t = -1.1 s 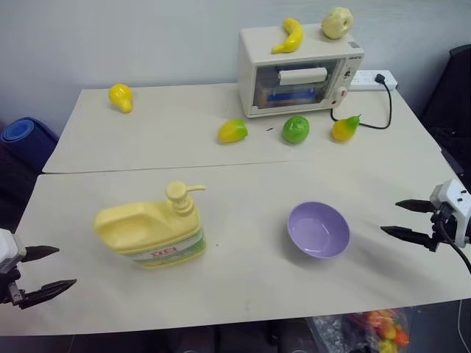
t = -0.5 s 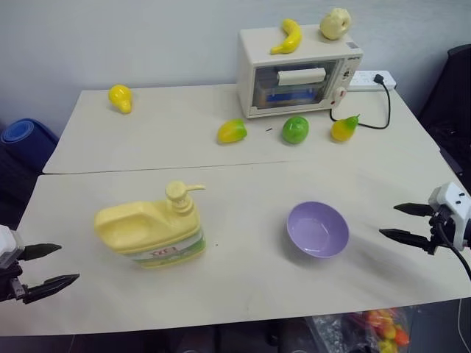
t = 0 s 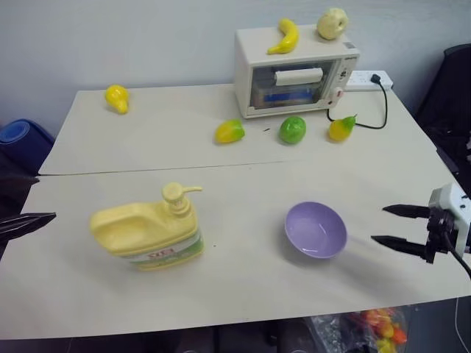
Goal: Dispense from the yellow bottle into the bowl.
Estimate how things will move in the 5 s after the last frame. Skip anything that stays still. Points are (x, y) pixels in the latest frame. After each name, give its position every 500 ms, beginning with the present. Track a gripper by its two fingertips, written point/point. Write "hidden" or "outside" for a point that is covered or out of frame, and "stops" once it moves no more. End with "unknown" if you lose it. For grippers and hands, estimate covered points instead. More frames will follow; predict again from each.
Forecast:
purple bowl: (316, 229) (316, 229) (316, 229) (315, 222) (283, 201) (222, 177) (208, 174) (202, 174) (205, 177) (205, 178) (225, 181)
left gripper: (40, 180)/(57, 215) (158, 243)/(132, 321) (169, 235)/(149, 302) (164, 198)/(151, 262) (153, 147)/(148, 200) (152, 140)/(151, 167) (154, 181)/(154, 184) (162, 179)/(161, 183) (161, 185)/(160, 189) (163, 189)/(162, 193) (146, 180)/(140, 204)
right gripper: (382, 209)/(370, 237) (318, 227)/(315, 266) (304, 245)/(301, 269) (305, 242)/(301, 249) (282, 222)/(278, 231) (228, 198)/(225, 210) (217, 197)/(216, 209) (214, 197)/(212, 210) (218, 202)/(217, 214) (219, 202)/(219, 214) (234, 204)/(233, 215)

